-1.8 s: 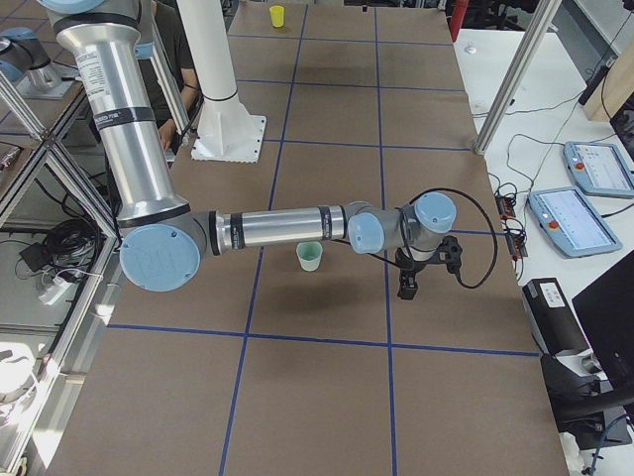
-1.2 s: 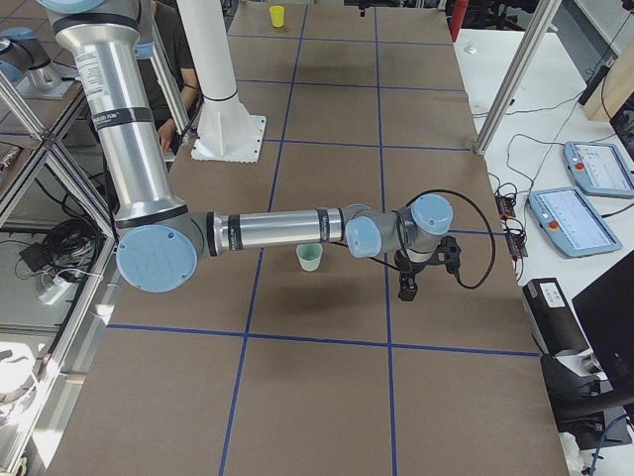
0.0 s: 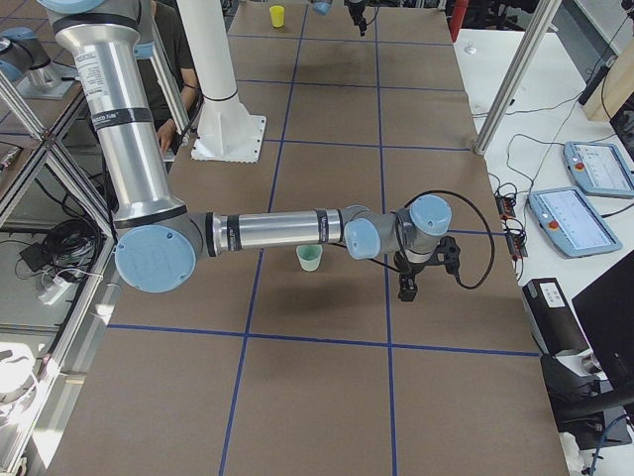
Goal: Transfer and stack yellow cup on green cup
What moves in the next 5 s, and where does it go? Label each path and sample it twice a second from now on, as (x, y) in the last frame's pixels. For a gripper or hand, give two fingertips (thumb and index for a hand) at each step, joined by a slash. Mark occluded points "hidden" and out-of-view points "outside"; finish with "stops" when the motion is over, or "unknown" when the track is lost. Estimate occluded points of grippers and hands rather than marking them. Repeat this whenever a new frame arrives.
robot's left gripper: (356, 25)/(362, 35) (343, 23)/(356, 30) (326, 17)/(340, 24) (306, 8)/(321, 10) (288, 16)/(303, 14) (279, 22)/(293, 18) (275, 17)/(289, 13) (273, 17)/(287, 14) (268, 17)/(281, 14) stops
robot's right gripper: (399, 265)/(402, 296) (398, 263)/(402, 293) (391, 259)/(396, 289) (386, 256)/(391, 286) (382, 254)/(388, 283) (377, 254)/(383, 282) (376, 255)/(381, 284) (375, 253)/(381, 282) (375, 250)/(380, 278) (374, 246)/(379, 275) (373, 244)/(378, 273)

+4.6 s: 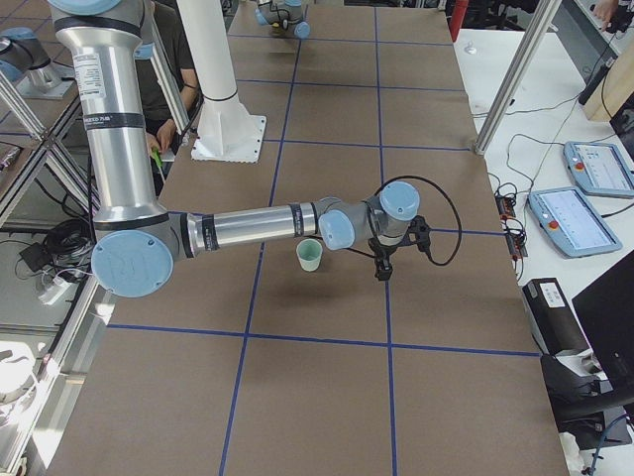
yellow cup: hidden hidden hidden hidden hidden (357, 10) (368, 25) (388, 50) (408, 76) (396, 97) (386, 107)
robot's left gripper: (266, 14)/(279, 12) (270, 11)/(280, 10) outside outside outside (340, 3)/(348, 10) (371, 15)/(378, 23) (402, 38)/(407, 47) (415, 77)/(417, 85) (400, 105)/(397, 113) (385, 118)/(377, 125)
robot's right gripper: (373, 245)/(379, 274) (373, 244)/(378, 273) (375, 236)/(381, 265) (376, 232)/(381, 261) (379, 230)/(384, 259) (386, 233)/(391, 262) (391, 231)/(396, 259) (394, 217)/(401, 244) (403, 200)/(411, 226) (406, 164)/(413, 189) (396, 133)/(402, 157)

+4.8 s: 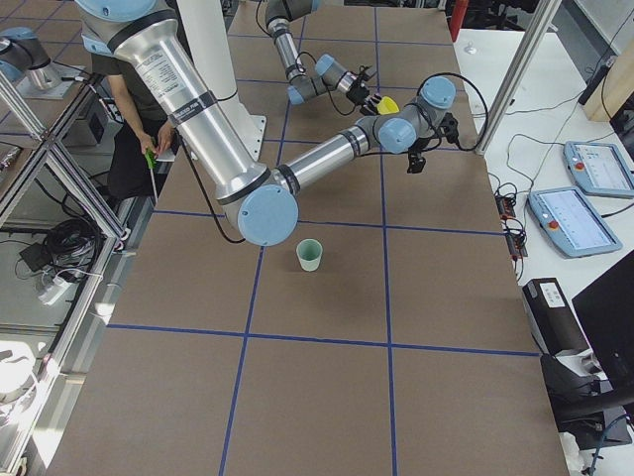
yellow cup: (386, 107) hidden hidden hidden hidden hidden hidden (341, 118) stops
robot's left gripper: (393, 114)/(387, 121) (374, 123)/(364, 129) (361, 127)/(349, 132) (354, 128)/(341, 132) (352, 128)/(339, 132) (351, 128)/(338, 133) (351, 129)/(337, 133) (350, 128)/(337, 132) (350, 128)/(337, 132) (349, 128)/(336, 132) (348, 126)/(330, 131)
robot's right gripper: (403, 147)/(410, 171) (389, 125)/(394, 149) (380, 119)/(386, 142) (365, 117)/(371, 140) (354, 123)/(360, 145) (347, 124)/(354, 145) (346, 127)/(351, 141) (345, 126)/(349, 138) (344, 125)/(348, 136) (345, 129)/(346, 130) (344, 129)/(344, 130)

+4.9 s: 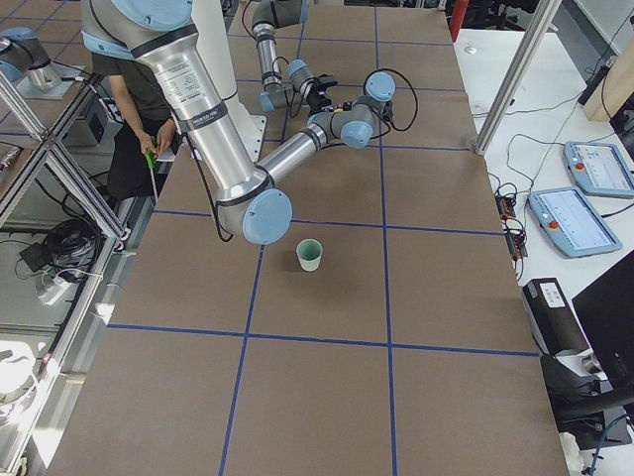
yellow cup: (341, 118) hidden hidden hidden (338, 224) (331, 231) (323, 239) (316, 245) (310, 251) stops
robot's left gripper: (348, 126)/(330, 131) (348, 125)/(329, 129) (349, 123)/(330, 128) (372, 112)/(358, 121) (406, 103)/(399, 113) (419, 93)/(417, 104) (417, 95)/(415, 106) (422, 88)/(421, 98) (427, 68)/(427, 78) (424, 46)/(422, 58) (410, 23)/(407, 32)
robot's right gripper: (344, 129)/(345, 130) (345, 136)/(345, 137) (366, 146)/(366, 147) (361, 187)/(361, 188) (335, 226)/(335, 227) (324, 244)/(323, 245) (316, 245)/(315, 246) (312, 246)/(311, 247) (316, 236)/(314, 254) (350, 230)/(348, 255) (382, 218)/(378, 243)

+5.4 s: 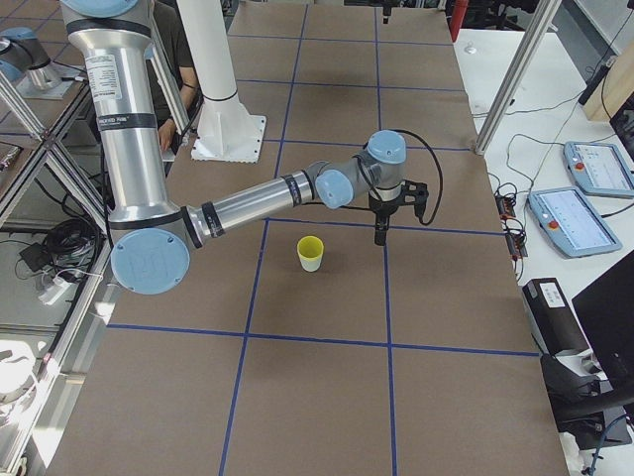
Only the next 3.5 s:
hand on the right: (158, 144)/(161, 152) (155, 141)/(159, 152) (151, 138)/(157, 152) stops
robot's left gripper: (387, 15)/(383, 23) (377, 3)/(372, 11) outside/(361, 7) stops
robot's right gripper: (385, 219)/(382, 245) (387, 237)/(386, 265) (384, 242)/(383, 270) stops

